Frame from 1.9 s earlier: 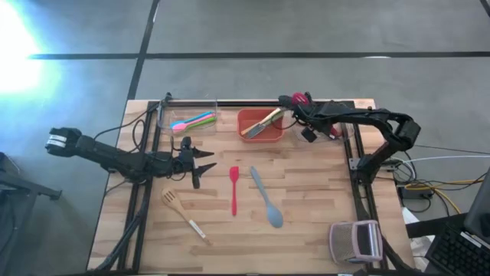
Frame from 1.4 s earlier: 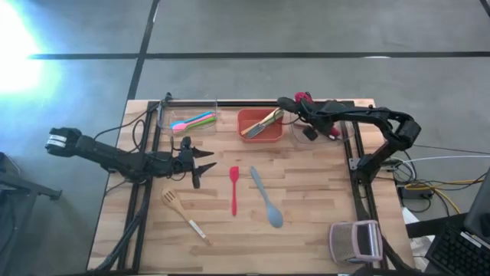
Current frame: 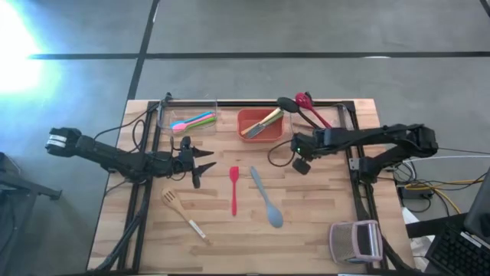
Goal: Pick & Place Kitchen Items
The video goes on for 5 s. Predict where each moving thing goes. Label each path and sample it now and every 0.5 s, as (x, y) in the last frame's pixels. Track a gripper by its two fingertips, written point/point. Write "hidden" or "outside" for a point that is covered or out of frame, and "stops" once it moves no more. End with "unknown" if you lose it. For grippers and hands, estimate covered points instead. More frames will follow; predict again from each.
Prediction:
black serving spoon: (301, 114) (302, 110) (303, 106) stops
orange tub with knives: (260, 125) (260, 125) (260, 125) (260, 125) (257, 124) (251, 121) stops
robot's left gripper: (214, 153)/(217, 162) (214, 153)/(217, 162) (214, 153)/(217, 162) (214, 153)/(217, 162) (214, 152)/(217, 161) (214, 153)/(216, 162) (214, 153)/(216, 162) (214, 153)/(217, 161) (211, 163)/(213, 172) (221, 162)/(225, 171) (227, 161)/(237, 171)
robot's right gripper: (303, 152)/(303, 152) (306, 136)/(306, 136) (309, 132)/(309, 132) (296, 135)/(296, 135) (284, 137)/(284, 137) (273, 129)/(273, 129) (277, 138)/(277, 138) (283, 155)/(283, 155) (293, 159)/(293, 159) (289, 159)/(289, 159) (288, 160)/(288, 160)

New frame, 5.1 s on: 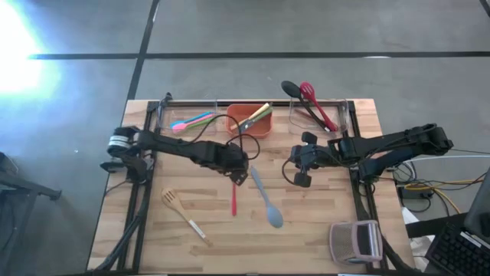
red silicone spatula: (234, 189) (234, 189) (234, 189) (232, 187) (230, 184) (228, 180) (227, 180) (220, 174) (209, 149) (198, 123) (191, 109)
robot's left gripper: (227, 162)/(238, 171) (226, 165)/(236, 174) (229, 169)/(239, 179) (229, 169)/(239, 178) (232, 171)/(237, 176) (236, 173)/(236, 174) (238, 173)/(239, 174) (233, 171)/(234, 172) (223, 149)/(224, 150) (213, 116)/(213, 117) (200, 105)/(201, 106)

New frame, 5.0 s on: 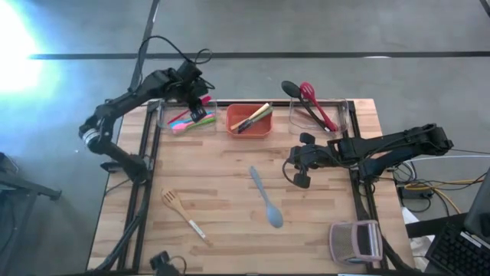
red silicone spatula: (191, 109) (191, 112) (194, 116) stops
robot's left gripper: (200, 105)/(201, 106) (200, 108)/(201, 109) (202, 114)/(203, 115) (205, 119)/(205, 120) (204, 117)/(206, 120) (198, 112)/(202, 118) (189, 110)/(193, 116) (184, 99)/(189, 105) (187, 125)/(190, 132) (189, 167)/(189, 175) (182, 185)/(181, 193)

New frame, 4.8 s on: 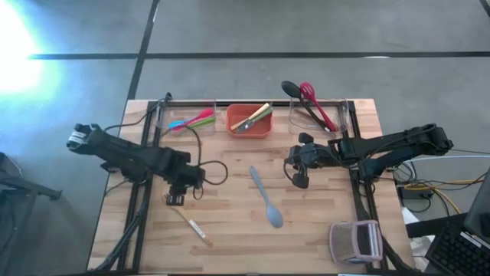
wooden slotted spoon: (183, 213) (183, 213) (183, 213) (184, 213) (190, 215) (196, 217) (197, 220) (199, 222) stops
robot's left gripper: (185, 179)/(184, 188) (185, 194)/(183, 201) (183, 206)/(180, 214) (182, 207)/(179, 214) (188, 207)/(184, 214) (196, 211)/(191, 218) (201, 209)/(196, 216) (200, 213)/(196, 220) (201, 217)/(197, 225) stops

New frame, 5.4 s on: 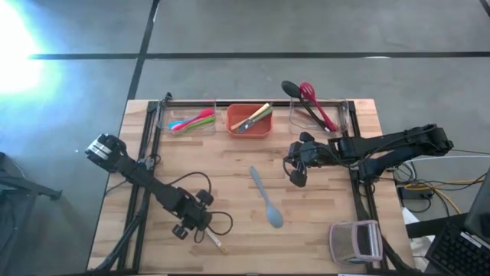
wooden slotted spoon: (200, 222) (200, 220) (209, 200) (219, 180) (225, 158) (232, 138) (245, 135) (251, 137) (251, 137) (259, 133) (288, 119)
robot's left gripper: (201, 217)/(197, 223) (200, 218)/(198, 221) (211, 206)/(210, 210) (221, 181)/(221, 185) (232, 157)/(234, 161) (232, 134)/(235, 137) (246, 132)/(249, 135) (254, 132)/(256, 135) (254, 132)/(256, 136) (255, 136)/(256, 137) (248, 135)/(255, 145)
robot's right gripper: (284, 160)/(284, 160) (284, 160)/(284, 160) (283, 159)/(283, 159) (285, 163)/(285, 163) (272, 156)/(272, 156) (272, 143)/(274, 140) (264, 140)/(270, 130) (256, 130)/(262, 122) (259, 122)/(260, 122) (262, 121)/(262, 121) (285, 112)/(285, 112)

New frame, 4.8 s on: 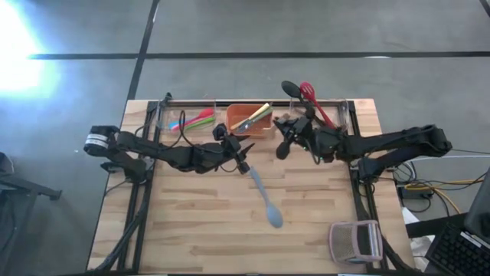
wooden slotted spoon: (273, 126) (311, 107) (312, 105) (314, 103) (315, 103) (315, 106) stops
robot's left gripper: (251, 136)/(255, 142) (245, 137)/(253, 149) (243, 145)/(250, 157) (240, 150)/(247, 162) stops
robot's right gripper: (273, 119)/(273, 118) (300, 97)/(301, 97) (301, 84)/(301, 83) (300, 81)/(300, 81) (301, 87)/(302, 86) (302, 95)/(302, 95) (300, 96)/(300, 95) (303, 101)/(303, 101) (302, 101)/(305, 97) (303, 93)/(308, 89) (302, 100)/(305, 96)

